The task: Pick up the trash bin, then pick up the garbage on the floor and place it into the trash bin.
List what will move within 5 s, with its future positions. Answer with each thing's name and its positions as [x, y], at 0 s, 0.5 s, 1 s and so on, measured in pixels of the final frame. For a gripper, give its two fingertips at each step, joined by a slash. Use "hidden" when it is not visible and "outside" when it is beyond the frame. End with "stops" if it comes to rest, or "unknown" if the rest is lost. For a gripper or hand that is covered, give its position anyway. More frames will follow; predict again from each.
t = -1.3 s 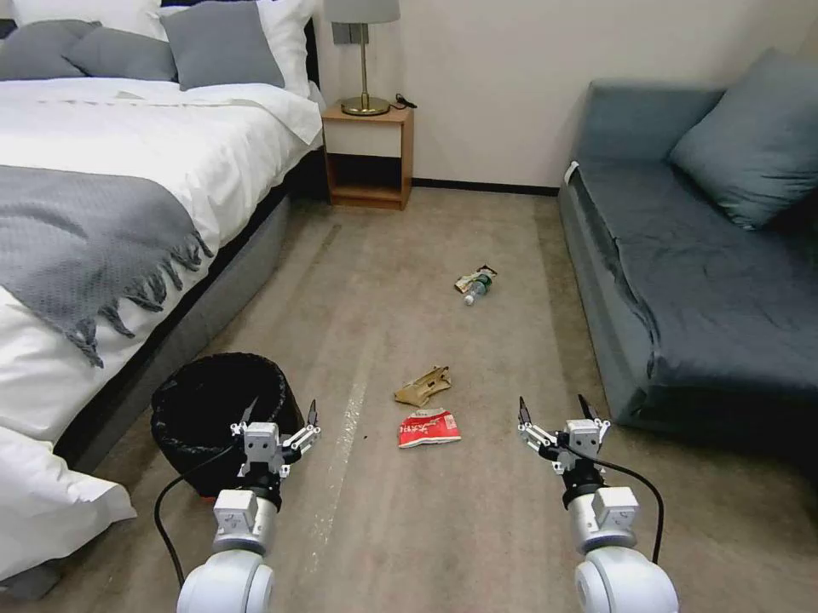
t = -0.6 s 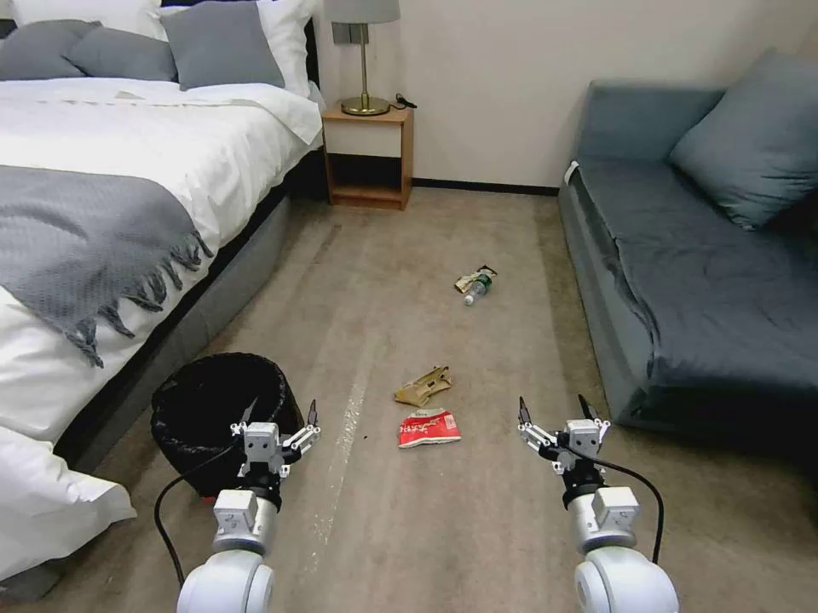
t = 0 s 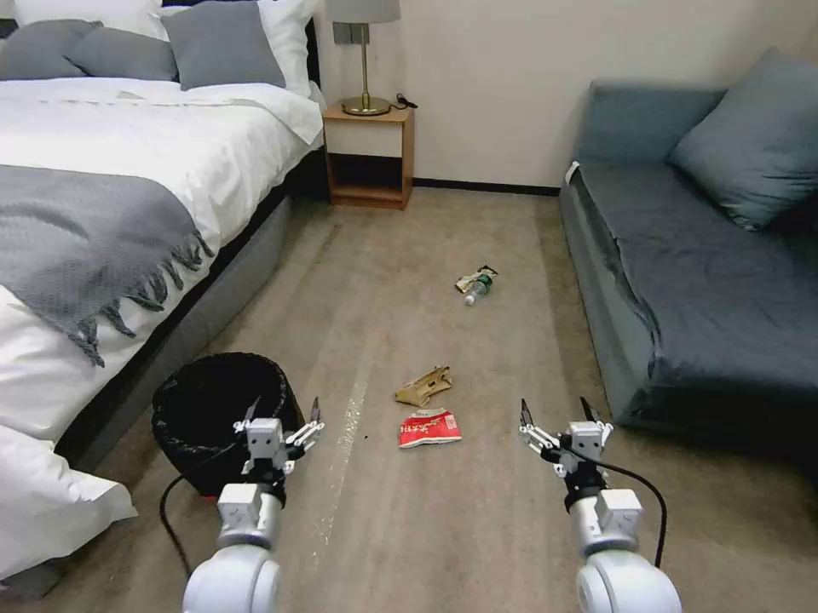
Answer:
trash bin with black liner: [227, 425] [227, 425] [227, 425] [227, 425] [227, 425] [227, 425] [228, 427] [229, 430] [229, 427] [228, 420] [208, 415]
robot's left gripper: [262, 402]/[320, 402] [270, 381]/[329, 373] [242, 387]/[299, 379] [170, 392]/[231, 379] [104, 401]/[168, 381] [109, 410]/[168, 388] [125, 439]/[179, 417] [150, 448]/[190, 431] [165, 433]/[176, 429] [165, 417]/[168, 416] [146, 393]/[148, 392]
robot's right gripper: [585, 407]/[526, 407] [631, 481]/[565, 461] [621, 470]/[556, 454] [617, 472]/[554, 455] [612, 472]/[551, 455] [613, 479]/[551, 463] [617, 484]/[554, 469] [613, 489]/[549, 475] [613, 487]/[550, 473] [612, 487]/[548, 473] [601, 474]/[539, 462]

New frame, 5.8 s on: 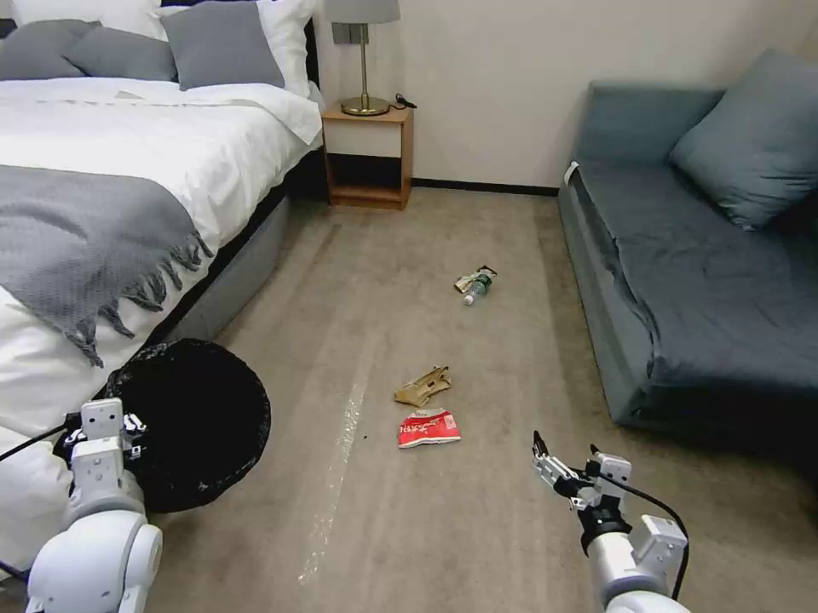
trash bin with black liner: [187, 425] [193, 421] [194, 416] [202, 418] [210, 418] [215, 418] stops
red and white wrapper: [428, 429] [428, 429] [428, 429] [429, 437] [431, 448] [431, 465] [431, 485] [431, 507] [432, 530] [432, 543] [433, 556]
crumpled brown paper bag: [423, 387] [423, 387] [423, 387] [424, 393] [424, 404] [424, 416] [424, 433] [424, 451] [426, 469] [426, 479] [426, 489]
robot's left gripper: [111, 404]/[115, 403] [119, 401]/[122, 400] [122, 395]/[125, 395] [127, 395]/[130, 395] [140, 395]/[144, 395] [146, 394]/[150, 394] stops
robot's right gripper: [594, 452]/[537, 438] [589, 455]/[535, 440] [588, 456]/[534, 441] [589, 459]/[535, 444] [590, 466]/[535, 450] [588, 468]/[533, 452] [588, 471]/[534, 455] [587, 472]/[533, 456] [588, 475]/[533, 459] [585, 478]/[530, 463] [584, 480]/[529, 466]

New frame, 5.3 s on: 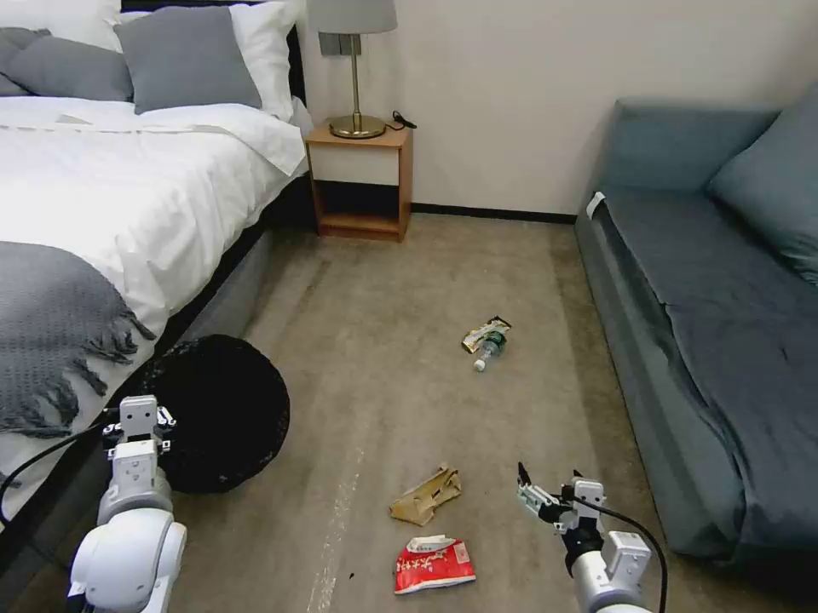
trash bin with black liner: [215, 414] [223, 413] [230, 415] [233, 414] [244, 412] [243, 411] [245, 412] [263, 411] [281, 409] [295, 411] [306, 410]
red and white wrapper: [433, 564] [433, 564] [433, 564] [433, 564] [433, 564] [431, 557] [429, 545] [422, 472] [415, 398] [366, 358] [331, 384]
crumpled brown paper bag: [426, 495] [426, 495] [426, 495] [426, 495] [426, 495] [426, 495] [435, 483] stops
robot's left gripper: [145, 394]/[148, 393] [140, 394]/[143, 394] [171, 384]/[174, 384] [176, 381]/[179, 382] [187, 380]/[190, 381] [185, 379]/[188, 380] [187, 380]/[190, 380] [198, 382]/[200, 382] [214, 381]/[217, 381] [236, 377]/[239, 377] [246, 379]/[249, 380]
robot's right gripper: [577, 476]/[522, 468] [536, 476]/[486, 488] [514, 484]/[477, 515] [482, 512]/[452, 549] [467, 518]/[438, 559] [452, 527]/[437, 550] [455, 540]/[454, 541] [463, 507]/[462, 507] [451, 424]/[450, 425] [400, 357]/[400, 357] [346, 389]/[345, 389]

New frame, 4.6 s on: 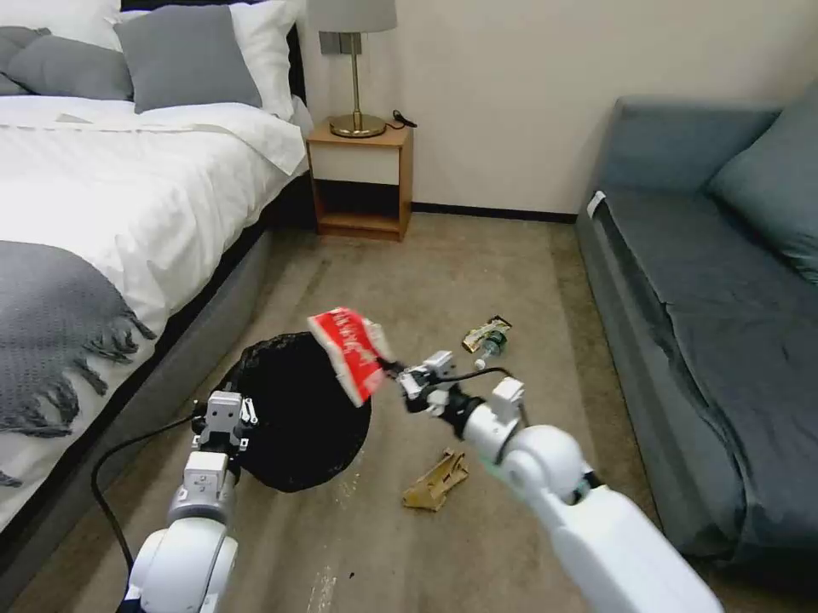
trash bin with black liner: [298, 411] [308, 409] [314, 414] [301, 414] [281, 416] [267, 420] [256, 420] [249, 421] [248, 428] stops
red and white wrapper: [350, 354] [326, 391] [328, 431] [302, 438] [279, 439] [263, 444] [253, 443] [244, 446] [246, 451] stops
robot's left gripper: [239, 378]/[242, 378] [248, 380]/[251, 380] [257, 385]/[260, 385] [244, 385]/[247, 385] [225, 387]/[228, 387] [209, 392]/[212, 393] [196, 393]/[199, 393] [185, 393]/[188, 393] [184, 401]/[187, 401] stops
robot's right gripper: [381, 363]/[381, 363] [346, 398]/[346, 398] [361, 418]/[355, 422] [377, 408]/[349, 424] [435, 411]/[396, 434] [470, 448]/[430, 465] [469, 456]/[429, 468] [473, 462]/[434, 475] [465, 469]/[426, 484] [454, 475]/[426, 488] [443, 481]/[436, 484]

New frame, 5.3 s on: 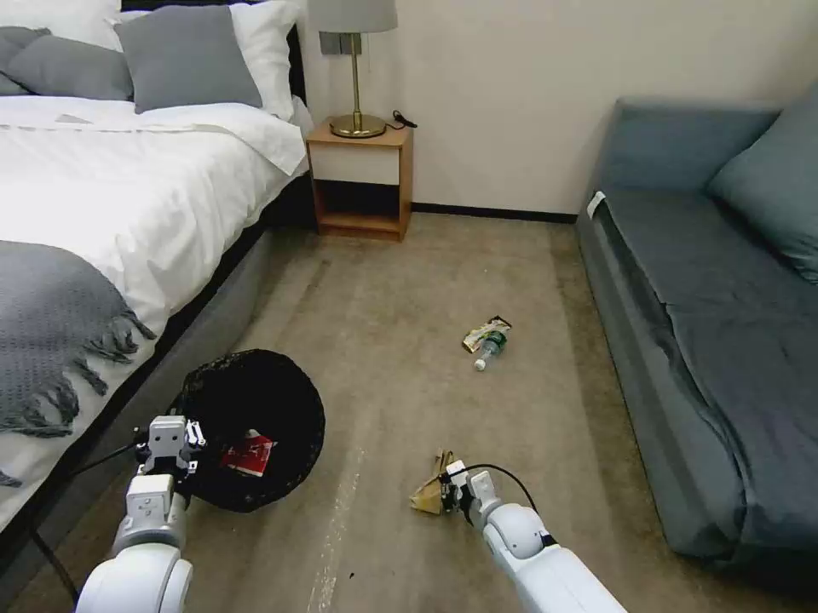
trash bin with black liner: [249, 430] [256, 429] [268, 427] [288, 423] [313, 420] [322, 419] [313, 421] [295, 423] [291, 424] [279, 428] [280, 429]
red and white wrapper: [248, 453] [253, 452] [265, 449] [287, 444] [315, 440] [324, 439] [315, 441] [302, 442] [299, 439] [289, 443] [291, 445]
crumpled brown paper bag: [436, 484] [444, 453] [416, 412] [374, 394] [341, 407] [333, 412] [305, 417] [287, 422] [284, 420] [272, 425] [275, 427]
robot's left gripper: [184, 403]/[187, 403] [190, 404]/[192, 404] [199, 402]/[202, 401] [225, 397]/[228, 397] [252, 395]/[255, 395] [258, 394]/[261, 394] [248, 400]/[251, 400] [231, 406]/[234, 405] [233, 403]/[236, 402] [223, 407]/[226, 407] [218, 411]/[221, 411]
robot's right gripper: [442, 481]/[442, 481] [446, 447]/[446, 447] [434, 399]/[434, 399] [373, 394]/[373, 394] [342, 411]/[342, 411] [359, 413]/[348, 420] [394, 402]/[358, 420] [477, 392]/[429, 402] [554, 420]/[506, 415] [558, 430]/[511, 422] [557, 436]/[510, 428]

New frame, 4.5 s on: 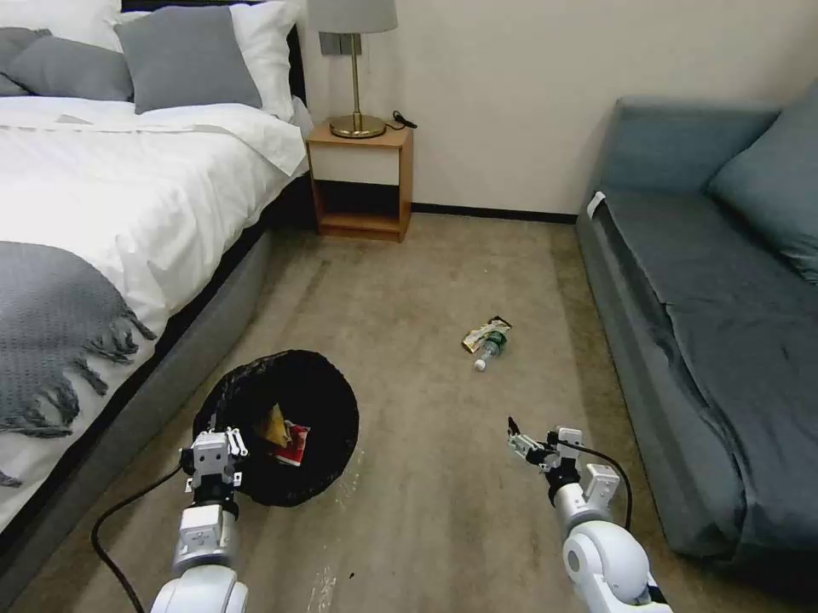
robot's left gripper: [223, 407]/[226, 407] [218, 411]/[221, 411] [224, 410]/[227, 410] [229, 410]/[232, 410] [233, 410]/[235, 410] [231, 411]/[234, 411] [230, 411]/[232, 411] [228, 410]/[231, 409] [230, 410]/[232, 410] [234, 410]/[237, 410] [240, 413]/[243, 412]
robot's right gripper: [558, 430]/[511, 422] [557, 436]/[510, 428] [561, 440]/[515, 431] [564, 443]/[517, 434] stops

